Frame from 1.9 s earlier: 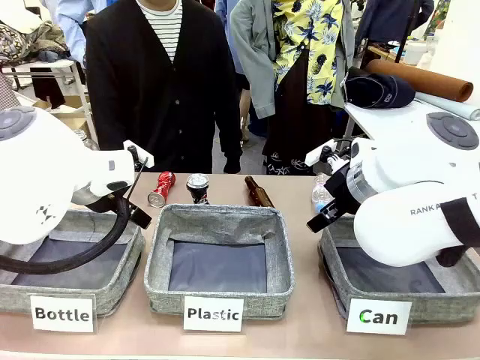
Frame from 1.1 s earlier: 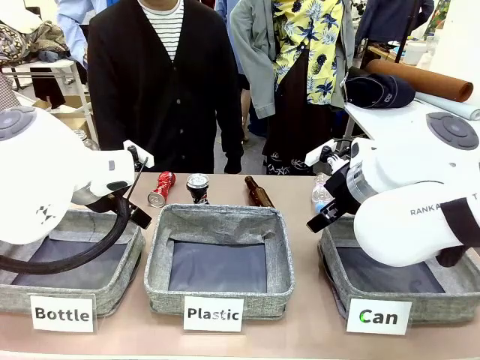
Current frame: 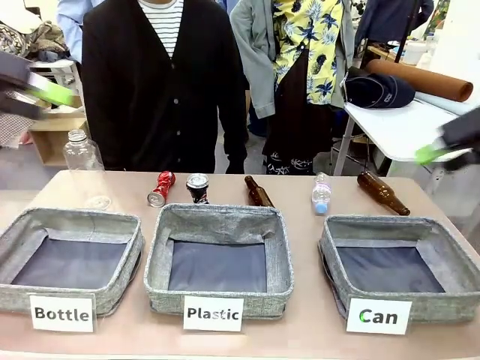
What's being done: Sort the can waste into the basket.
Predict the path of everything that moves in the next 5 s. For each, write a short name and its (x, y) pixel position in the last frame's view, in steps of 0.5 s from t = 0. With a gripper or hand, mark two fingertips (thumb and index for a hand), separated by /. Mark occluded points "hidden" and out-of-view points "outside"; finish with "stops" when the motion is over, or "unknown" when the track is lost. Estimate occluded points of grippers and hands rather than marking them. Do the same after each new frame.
large clear plastic bottle: (88, 171) (88, 171) (88, 171) (88, 171) (102, 156) (160, 144) (192, 241) (212, 255) (220, 263) stops
hand on the left: outside (141, 147)/(143, 160) (125, 126)/(114, 136) (106, 143)/(69, 154) (111, 130)/(84, 142) (168, 105)/(145, 125) (199, 194)/(159, 240) (173, 156)/(161, 174) (164, 150)/(165, 158) outside outside
hand on the right: outside outside outside outside outside outside (225, 175)/(230, 179) outside outside outside (301, 173)/(321, 170)
robot's left gripper: (56, 98)/(37, 114) outside outside outside outside outside outside outside outside (17, 144)/(21, 155) (84, 173)/(86, 163)
robot's right gripper: (446, 171)/(421, 158) outside outside outside stops

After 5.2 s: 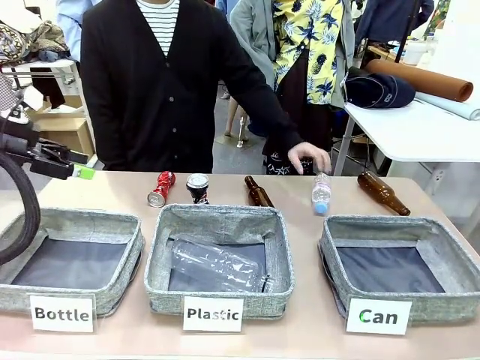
small plastic bottle with blue cap: (321, 193) (307, 174) (284, 159) (249, 187) (238, 239) (234, 244) stops
hand on the right: (301, 173)/(321, 170) (289, 170)/(316, 171) (269, 156)/(295, 161) (241, 175)/(256, 182) (245, 204)/(253, 208) (287, 180)/(301, 182) outside outside outside outside (247, 203)/(277, 205)
robot's left gripper: (91, 174)/(87, 159) (101, 173)/(95, 159) (160, 184)/(156, 163) (105, 175)/(109, 154) (58, 195)/(70, 168) (128, 180)/(132, 157) (169, 182)/(170, 164) (185, 195)/(188, 178) (194, 200)/(196, 183) (202, 195)/(203, 186) (204, 192)/(204, 184)

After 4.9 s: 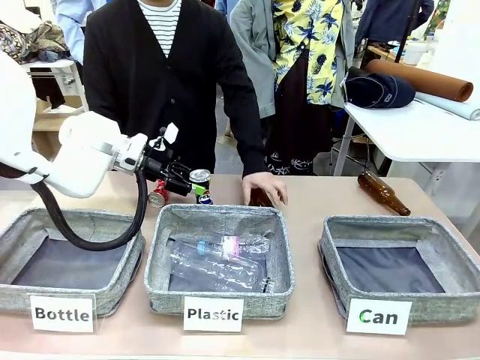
brown glass bottle: (260, 196) (229, 206) (199, 216) (168, 225) (137, 235) (106, 244) (75, 254) (44, 264) (38, 265) stops
crushed black can: (201, 188) hidden hidden hidden hidden hidden hidden hidden hidden (285, 196) (322, 201)
hand on the right: (247, 203)/(277, 205) outside outside outside outside outside outside outside (306, 165)/(319, 172) (344, 183)/(367, 180) (358, 184)/(384, 180)
robot's left gripper: (204, 193)/(205, 184) (180, 164)/(182, 157) (84, 172)/(93, 161) (62, 177)/(73, 165) outside outside outside outside outside (200, 187)/(220, 169) (356, 214)/(359, 196)

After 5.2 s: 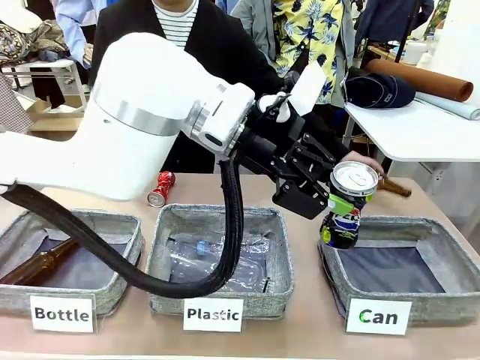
brown glass bottle: (377, 182) hidden (179, 132) (169, 125) (84, 193) (68, 249) (87, 263) (87, 262) (86, 262) stops
crushed black can: (347, 205) (384, 198) (418, 187) (431, 213) (385, 248) (362, 263) stops
hand on the left: outside outside (170, 136)/(182, 145) (169, 134)/(182, 137) (103, 196)/(79, 203) (87, 246)/(41, 259) (90, 220)/(61, 228) outside outside outside outside
hand on the right: (357, 180)/(383, 178) outside (187, 131)/(185, 140) (181, 128)/(183, 138) (192, 154)/(199, 162) (204, 171)/(214, 175) outside outside outside outside outside
robot's left gripper: (352, 212)/(355, 193) (392, 205)/(393, 186) (435, 195)/(431, 180) (449, 200)/(438, 171) (445, 204)/(433, 171) (443, 205)/(430, 173) (451, 191)/(433, 160) (412, 203)/(396, 171) (296, 150)/(282, 130) (160, 165)/(163, 153) (160, 165)/(163, 153)
robot's right gripper: outside outside outside outside outside outside outside outside outside (403, 164)/(430, 114) (405, 211)/(431, 171)

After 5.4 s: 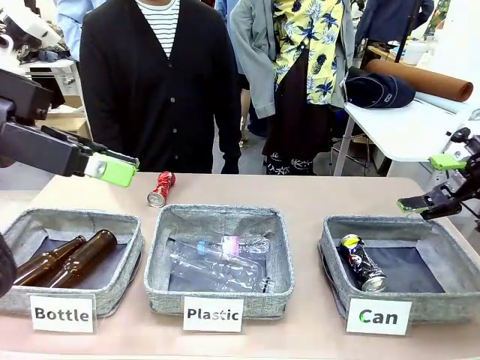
robot's left gripper: (160, 165)/(163, 153) (130, 174)/(136, 166) (118, 134)/(125, 153) (46, 155)/(63, 189) outside/(15, 192) (16, 150)/(32, 189) (114, 115)/(94, 142) (156, 161)/(126, 173) (153, 160)/(124, 171) (172, 179)/(143, 181) (169, 197)/(141, 196)

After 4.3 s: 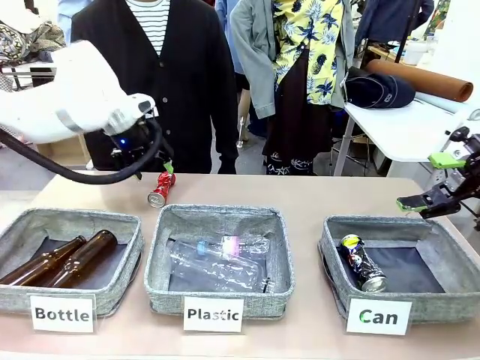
crushed red can: (161, 189) (161, 189) (161, 189) (158, 186) (151, 177) (122, 190) (78, 217) (93, 210) (221, 133) (370, 159) (401, 220)
robot's left gripper: (170, 172)/(141, 178) (168, 191)/(140, 191) (169, 198)/(151, 197) (168, 195)/(154, 194) (160, 188)/(150, 188) (133, 183)/(124, 182) (57, 230)/(61, 221) (64, 231)/(66, 223) (195, 140)/(195, 125) (367, 167)/(365, 155) (388, 234)/(388, 225)
robot's right gripper: (401, 203)/(430, 161) (401, 203)/(430, 161) (401, 203)/(430, 161) (401, 203)/(430, 161) (401, 203)/(430, 161) (401, 203)/(430, 161) (401, 203)/(430, 161) (403, 204)/(431, 162) outside outside outside

